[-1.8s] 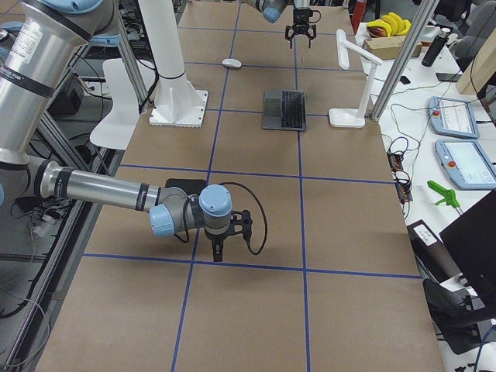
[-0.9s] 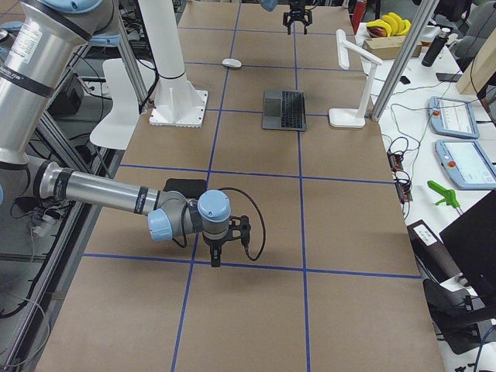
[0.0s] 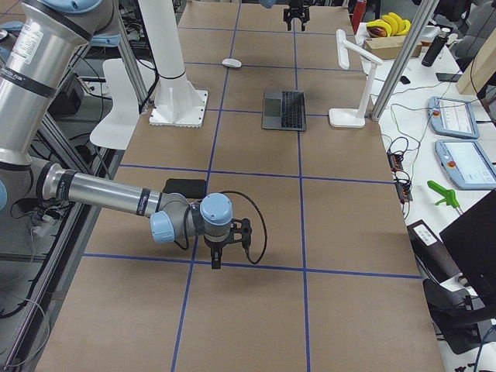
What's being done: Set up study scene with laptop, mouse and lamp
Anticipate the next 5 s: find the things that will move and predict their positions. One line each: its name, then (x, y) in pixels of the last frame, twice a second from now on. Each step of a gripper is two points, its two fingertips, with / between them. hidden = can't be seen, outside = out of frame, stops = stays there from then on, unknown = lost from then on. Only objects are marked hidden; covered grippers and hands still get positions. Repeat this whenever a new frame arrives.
robot's left gripper: (289, 32)/(301, 32) (286, 26)/(295, 29) (278, 21)/(283, 26) (273, 16)/(276, 22) (268, 13)/(271, 18) (266, 12)/(267, 18) (264, 12)/(265, 18) stops
robot's right gripper: (217, 239)/(217, 264) (217, 239)/(217, 264) (219, 242)/(219, 266) (220, 242)/(220, 267) (224, 226)/(224, 251) (218, 217)/(216, 242) (217, 207)/(215, 231) (219, 194)/(220, 218) (217, 187)/(218, 210) (217, 179)/(216, 201) (215, 173)/(214, 194)

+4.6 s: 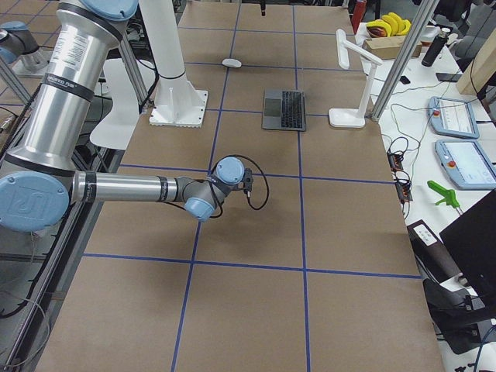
black mouse pad: hidden hidden (185, 188) hidden hidden hidden hidden hidden hidden hidden (185, 173)
robot's right gripper: (217, 176)/(217, 198) (213, 174)/(213, 195) (206, 183)/(205, 204) (201, 183)/(200, 204) (196, 183)/(194, 203) (195, 182)/(193, 202) (194, 182)/(193, 200) (193, 187)/(193, 192) (193, 186)/(193, 189) (195, 180)/(194, 183) (196, 177)/(196, 179)

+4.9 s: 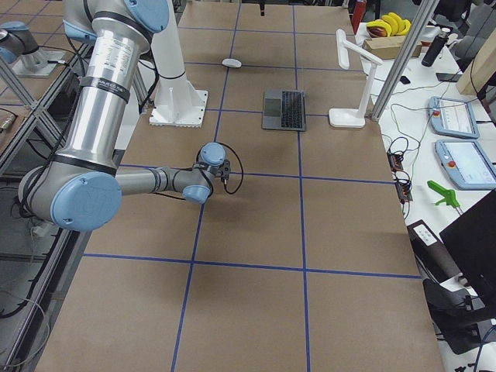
black mouse pad: (183, 175) (192, 166) (201, 157) (210, 148) (219, 140) (228, 135) (234, 137) (241, 137) (247, 138) (252, 139) (256, 143)
robot's right gripper: (195, 178)/(195, 181) (202, 170)/(202, 172) (210, 158)/(210, 159) (221, 146)/(221, 147) (231, 137)/(230, 138) (239, 133)/(239, 134) (244, 137)/(244, 138) (250, 135)/(250, 136) (256, 134)/(255, 134) (260, 138)/(259, 138) (265, 132)/(265, 133)

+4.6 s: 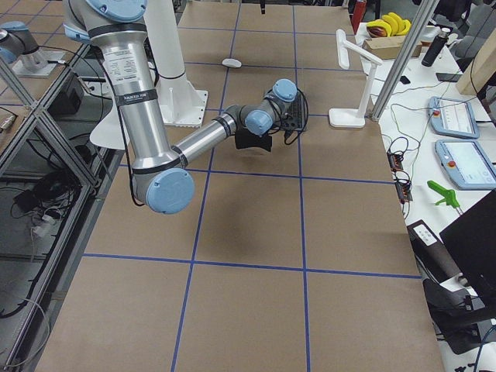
black mouse pad: (253, 139) (257, 144) (261, 149) (264, 152) stops
robot's left gripper: (263, 10)/(262, 16) (263, 10)/(263, 16) (263, 10)/(263, 16) (263, 10)/(263, 16) (263, 10)/(263, 15) (263, 10)/(263, 15) (263, 10)/(263, 16) (262, 11)/(262, 16) (262, 12)/(261, 17) (264, 16)/(264, 20) (261, 31)/(261, 36)
robot's right gripper: (261, 138)/(261, 138) (266, 131)/(265, 132) (267, 130)/(267, 130) (273, 122)/(267, 129) (276, 116)/(265, 128) (273, 116)/(263, 128) (270, 121)/(261, 133) (268, 138)/(264, 152) (266, 156)/(265, 171) (260, 175)/(263, 191) (252, 191)/(258, 207)

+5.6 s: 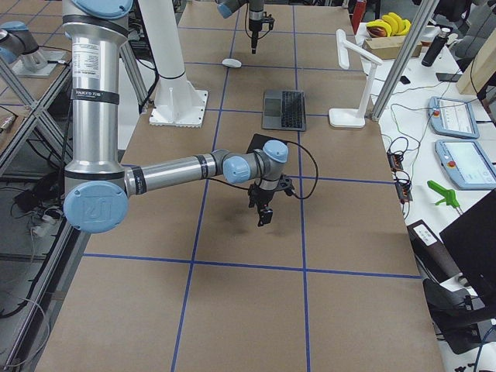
robot's left gripper: (256, 47)/(254, 54) (248, 54)/(245, 61) (242, 57)/(238, 65) (236, 60)/(232, 68) (234, 59)/(229, 68) (233, 60)/(228, 68) (232, 62)/(229, 67) (232, 61)/(229, 66) (231, 61)/(228, 67) (232, 67)/(229, 73) (232, 71)/(229, 77)
robot's right gripper: (251, 207)/(259, 225) (254, 213)/(263, 231) (254, 216)/(262, 234) (254, 217)/(262, 236) (253, 218)/(262, 237) (256, 217)/(264, 236) (260, 216)/(269, 236) (262, 213)/(271, 234) (262, 214)/(271, 235) (261, 215)/(270, 236) (259, 217)/(268, 238)

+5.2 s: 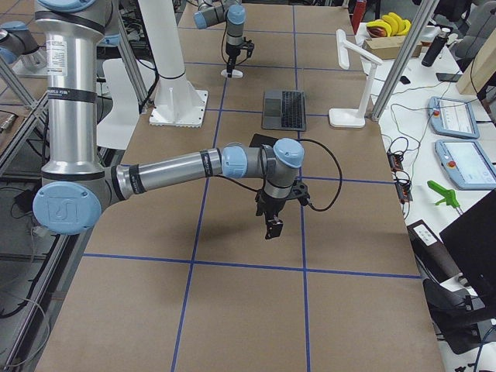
white computer mouse: (232, 74) (232, 77) (235, 87) (238, 98) (242, 107) (246, 117) (250, 126) (252, 131) (255, 135) (258, 138) (261, 141)
robot's left gripper: (232, 72)/(229, 79) (233, 78)/(231, 84) (234, 85)/(232, 92) (237, 96)/(236, 102) (239, 104)/(239, 111) (243, 113)/(244, 119) (248, 124)/(249, 130) (252, 131)/(253, 137) (252, 135)/(253, 141) stops

